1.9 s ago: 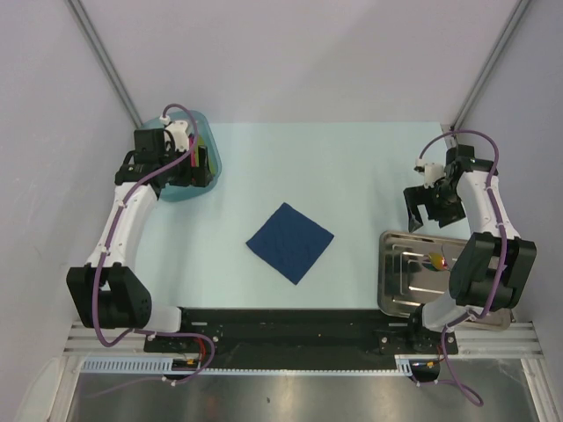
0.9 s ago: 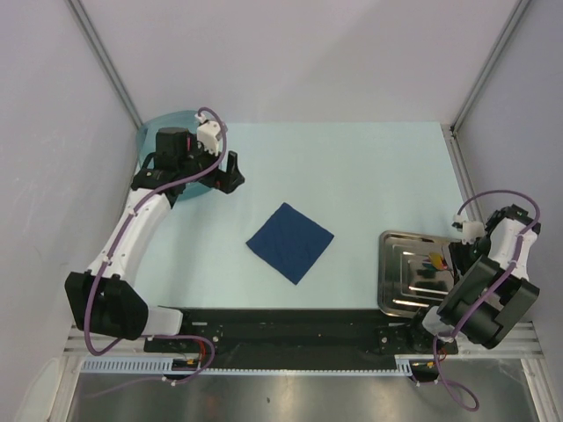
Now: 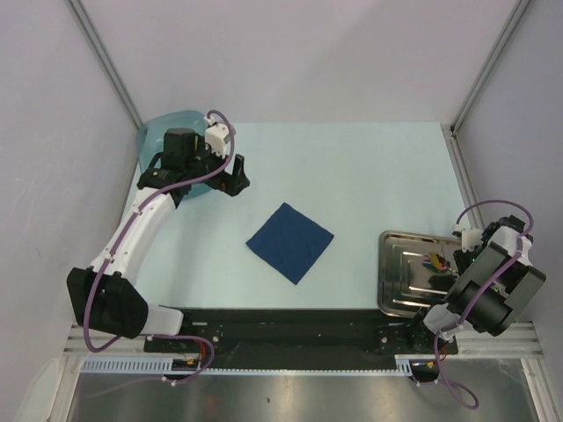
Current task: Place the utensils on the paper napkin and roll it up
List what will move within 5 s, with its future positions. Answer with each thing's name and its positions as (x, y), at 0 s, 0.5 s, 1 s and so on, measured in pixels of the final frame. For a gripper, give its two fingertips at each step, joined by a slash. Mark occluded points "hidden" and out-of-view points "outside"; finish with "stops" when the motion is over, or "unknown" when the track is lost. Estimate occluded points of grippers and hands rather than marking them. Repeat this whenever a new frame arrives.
silver knife: (454, 274) (452, 274) (451, 273) (444, 270) (446, 261) (457, 238) (408, 197) (331, 192) (294, 204) (288, 213) (286, 220)
iridescent gold spoon: (461, 271) (460, 271) (458, 271) (441, 270) (419, 269) (419, 274) stops
robot's left gripper: (225, 170)/(249, 183) (222, 170)/(246, 184) (223, 170)/(246, 184) (223, 168)/(246, 182) (225, 167)/(248, 181) (220, 165)/(245, 175) (189, 163)/(216, 162) (180, 167)/(208, 166) (178, 170)/(207, 170) (178, 177)/(206, 178) (179, 179)/(207, 180)
robot's right gripper: (464, 292)/(473, 291) (457, 289)/(464, 289) (460, 290)/(460, 290) (443, 290)/(443, 290) (449, 282)/(449, 282) (469, 256)/(469, 256) (414, 205)/(414, 205) (334, 195)/(334, 195) (297, 212)/(297, 212) (287, 222)/(287, 222) (288, 225)/(288, 225)

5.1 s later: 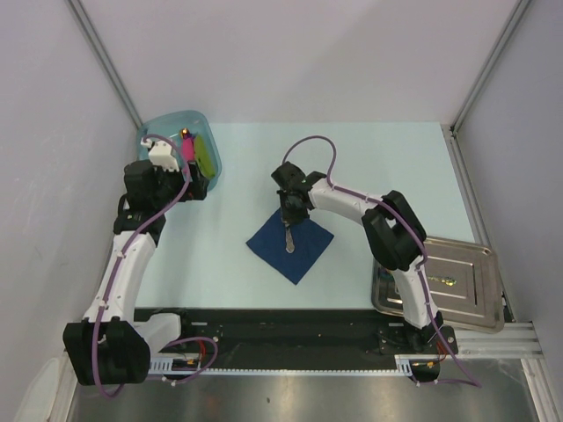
iridescent gold spoon: (421, 275) (421, 275) (421, 275) (421, 275) (421, 275) (421, 275) (421, 275) (419, 271) (399, 246) (347, 202) (309, 214)
robot's left gripper: (179, 179)/(207, 180) (179, 179)/(207, 180) (179, 180)/(207, 181) (184, 181)/(211, 182) (211, 177)/(236, 185) (222, 177)/(245, 187) (222, 180)/(245, 190) (222, 181)/(244, 191) (222, 181)/(245, 191) (199, 179)/(223, 183) (198, 184)/(222, 191)
robot's right gripper: (288, 225)/(288, 225) (289, 229)/(289, 229) (285, 229)/(291, 229) (284, 209)/(306, 208) (361, 218)/(380, 207) (413, 275)/(418, 260) (416, 279)/(417, 269) (416, 275)/(416, 275) (395, 239)/(395, 239) (344, 198)/(344, 198) (296, 215)/(296, 215)

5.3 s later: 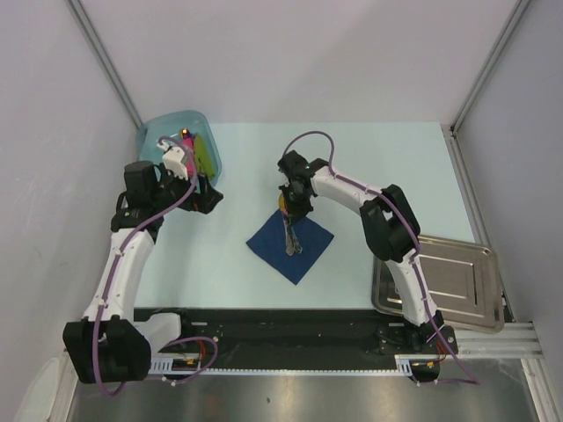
robot's left gripper: (197, 188)/(221, 195) (196, 187)/(221, 195) (196, 187)/(221, 194) (196, 187)/(221, 194) (227, 203)/(246, 224) (280, 260)/(281, 279) (297, 274)/(294, 288) (298, 282)/(296, 288) (298, 283)/(298, 283) (302, 268)/(302, 268) (296, 243)/(296, 243)
robot's right gripper: (291, 222)/(291, 222) (292, 224)/(292, 224) (295, 223)/(295, 223) (290, 224)/(297, 224) (291, 207)/(304, 208) (309, 216)/(318, 217) (311, 218)/(317, 219) (315, 215)/(321, 216) (316, 213)/(322, 215) (316, 215)/(321, 217) (314, 223)/(319, 225)

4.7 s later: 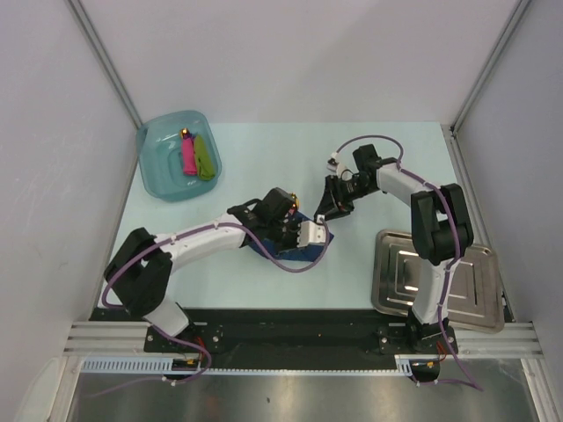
robot's left gripper: (300, 250)/(300, 250) (294, 239)/(294, 239) (292, 234)/(292, 234) (283, 227)/(285, 239) (291, 270)/(289, 279) (294, 276)/(291, 286) (295, 277)/(295, 277) (293, 250)/(293, 250) (290, 241)/(290, 241) (288, 236)/(288, 236) (282, 229)/(287, 238)
robot's right gripper: (315, 218)/(320, 220) (312, 232)/(317, 234) (305, 245)/(307, 246) (304, 249)/(306, 250) (305, 248)/(307, 249) (310, 244)/(312, 245) (313, 242)/(315, 243) (313, 242)/(315, 243) (312, 242)/(314, 243) (306, 246)/(307, 246) (305, 253)/(306, 254)

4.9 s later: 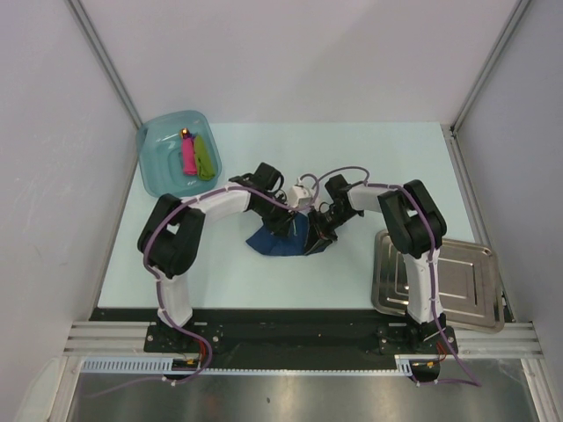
robot's left gripper: (286, 232)/(288, 237) (275, 231)/(281, 237) (286, 248)/(289, 249) (289, 254)/(292, 255) (281, 251)/(283, 251) (274, 253)/(275, 253) (273, 254)/(274, 254) (272, 253)/(272, 253) (282, 248)/(283, 247) (300, 242)/(301, 241) (299, 241)/(299, 241)

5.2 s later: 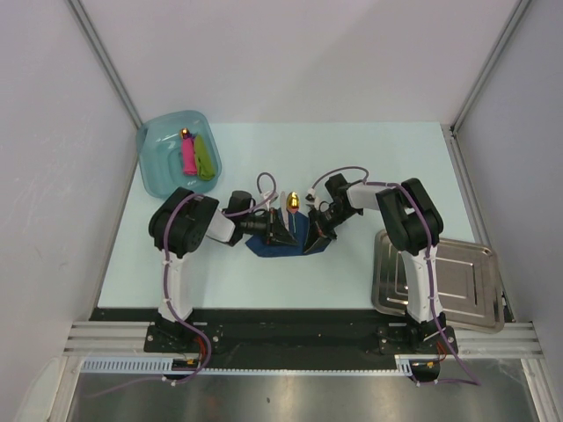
robot's right gripper: (305, 251)/(305, 251) (314, 250)/(314, 250) (303, 246)/(303, 246) (301, 246)/(301, 246) (301, 246)/(301, 246) (302, 245)/(302, 245) (315, 251)/(315, 251) (331, 230)/(339, 232) (315, 235)/(324, 239) (307, 235)/(313, 240) (312, 240)/(313, 241)

